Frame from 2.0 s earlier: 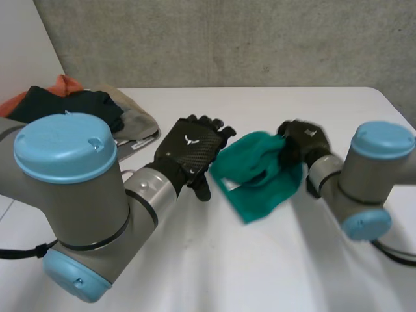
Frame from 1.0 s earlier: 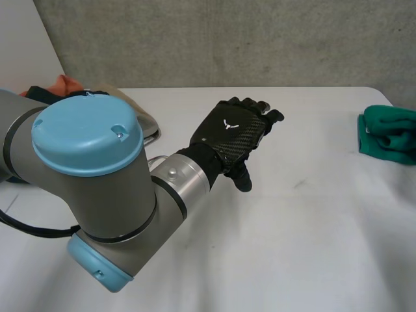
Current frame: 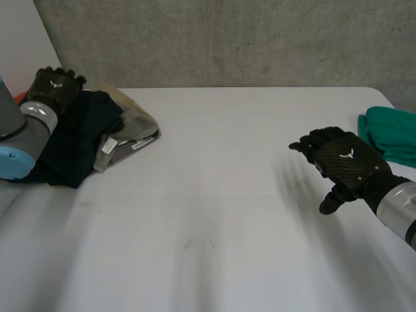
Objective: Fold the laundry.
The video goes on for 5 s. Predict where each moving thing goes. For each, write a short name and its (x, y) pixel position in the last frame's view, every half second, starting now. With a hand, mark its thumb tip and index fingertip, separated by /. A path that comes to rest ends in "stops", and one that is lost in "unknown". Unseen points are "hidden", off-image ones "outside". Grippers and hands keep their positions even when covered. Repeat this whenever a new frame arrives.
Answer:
dark navy shorts: (60, 136) (121, 104) (208, 161) (226, 174) (226, 170) (234, 173) (248, 180) (256, 185) (255, 178) (253, 161) (286, 148)
orange towel: (44, 117) (44, 139) (46, 147) stops
left robot hand: (73, 109)/(84, 80) (158, 72)/(168, 43) (220, 120)/(246, 73) (203, 151)/(226, 107) (169, 173)/(181, 137) (186, 165)/(204, 114) (238, 138)/(271, 54) (183, 130)/(205, 60) (156, 162)/(179, 121) (162, 131)/(179, 104) (161, 148)/(186, 109)
right robot hand: (323, 211)/(291, 146) (339, 206)/(313, 142) (352, 198)/(331, 135) (329, 193)/(309, 143) (296, 187)/(277, 154) (308, 177)/(290, 139) (350, 163)/(334, 108) (296, 192)/(276, 138) (271, 236)/(263, 183) (316, 167)/(302, 129) (377, 125)/(358, 96)

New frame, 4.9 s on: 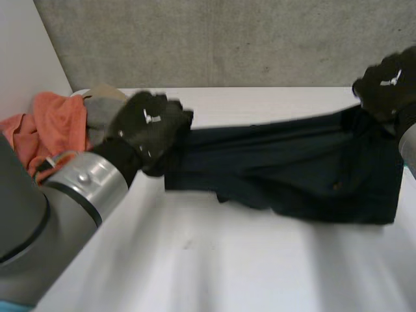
dark navy shorts: (289, 168) (271, 69) (237, 131) (250, 162) (250, 164) (255, 182) (261, 199) (257, 111) (234, 95) (246, 172) (247, 225)
left robot hand: (161, 172)/(188, 127) (162, 55)/(177, 36) (176, 143)/(187, 116) (164, 216)/(183, 179) (166, 235)/(188, 201) (151, 253)/(178, 211) (156, 245)/(181, 204) (176, 63)/(186, 35) (162, 101)/(173, 71) (169, 229)/(187, 199) (190, 241)/(205, 209)
right robot hand: (377, 125)/(358, 96) outside (311, 133)/(300, 111) (326, 204)/(313, 174) (323, 210)/(307, 181) (353, 206)/(327, 175) (364, 205)/(336, 176) (345, 76)/(334, 51) (322, 98)/(310, 72) (330, 206)/(311, 180) (343, 265)/(326, 237)

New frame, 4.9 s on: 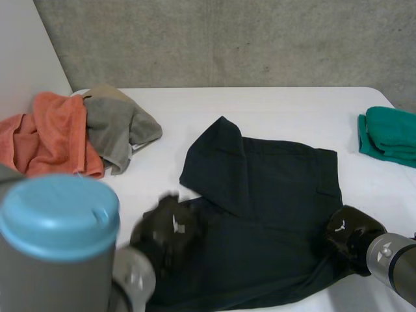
dark navy shorts: (247, 225) (246, 224) (245, 221) (244, 218) (247, 218) (258, 218) (265, 199) (266, 179) (264, 186) (258, 191) (253, 196)
left robot hand: (188, 253)/(203, 220) (197, 190)/(210, 167) (186, 181)/(199, 158) (171, 209)/(185, 178) (163, 290)/(184, 243) (184, 243)/(201, 206) (196, 178)/(208, 152) (195, 148)/(203, 112) (190, 161)/(200, 108) (181, 158)/(194, 95) (186, 162)/(202, 96)
right robot hand: (344, 265)/(328, 238) (339, 262)/(318, 232) (339, 259)/(316, 229) (339, 255)/(316, 225) (340, 244)/(319, 216) (352, 225)/(334, 200) (344, 187)/(330, 162) (335, 172)/(320, 144) (324, 190)/(305, 157) (273, 186)/(249, 148) (243, 183)/(216, 139)

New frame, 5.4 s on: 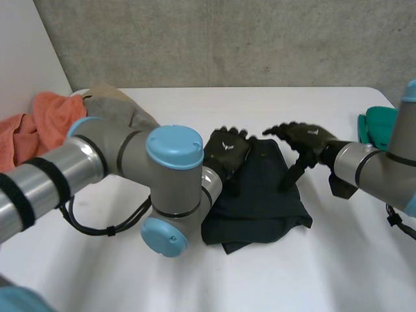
dark navy shorts: (253, 196) (251, 203) (248, 198) (242, 197) (242, 169) (299, 152) (357, 136) (391, 125) stops
left robot hand: (234, 194)/(254, 138) (220, 205)/(229, 178) (220, 181)/(252, 122) (226, 204)/(261, 136) (224, 200)/(254, 128) (231, 194)/(264, 120) (237, 188)/(274, 112) (234, 155)/(267, 66) (169, 128)/(186, 49) (51, 151)/(50, 125) (50, 152)/(51, 126)
right robot hand: (283, 189)/(264, 133) (284, 207)/(268, 162) (287, 218)/(272, 146) (263, 231)/(244, 179) (268, 181)/(255, 150) outside outside outside outside (323, 201)/(289, 145) (328, 200)/(296, 142)

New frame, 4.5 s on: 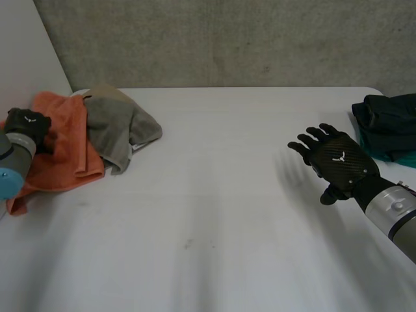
orange towel: (48, 150) (48, 150) (48, 150) (49, 150) (49, 150) (62, 133) (260, 164) (272, 198) (271, 198) (274, 171) (262, 185)
left robot hand: (51, 151)/(50, 125) (50, 152)/(51, 126) (49, 153)/(51, 127) (44, 152)/(48, 127) (39, 151)/(44, 128) (55, 94)/(61, 68) (225, 155)/(244, 97) (211, 204)/(240, 144) (207, 205)/(235, 166) (203, 163)/(228, 123) (193, 184)/(215, 137)
right robot hand: (323, 201)/(289, 145) (328, 200)/(296, 142) (333, 198)/(302, 138) (333, 197)/(302, 138) (333, 197)/(302, 138) (333, 198)/(304, 138) (347, 185)/(321, 125) (341, 217)/(312, 157) (314, 231)/(287, 174) (324, 163)/(308, 123) (297, 149)/(274, 103)

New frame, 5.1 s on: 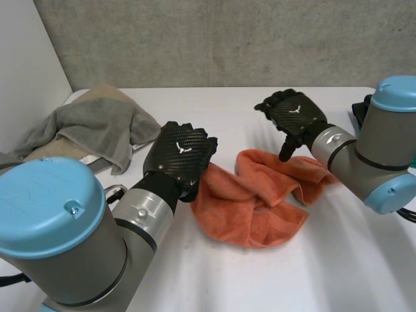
orange towel: (257, 196) (255, 184) (244, 164) (238, 161) (232, 159) (226, 156) (225, 168) (225, 177) (224, 176) (223, 175) (231, 176)
left robot hand: (192, 198)/(212, 153) (197, 169)/(220, 117) (191, 139)/(213, 77) (184, 156)/(201, 105) (176, 173)/(190, 133) (168, 190)/(178, 161) (139, 190)/(157, 154) (117, 188)/(140, 149) (116, 172)/(134, 141) (117, 163)/(131, 138) (102, 164)/(118, 136)
right robot hand: (283, 159)/(255, 108) (287, 195)/(273, 144) (307, 177)/(299, 150) (309, 177)/(298, 150) (312, 176)/(297, 151) (314, 176)/(296, 152) (319, 196)/(300, 171) (324, 213)/(303, 187) (324, 215)/(302, 189) (324, 216)/(302, 189) (349, 206)/(322, 177)

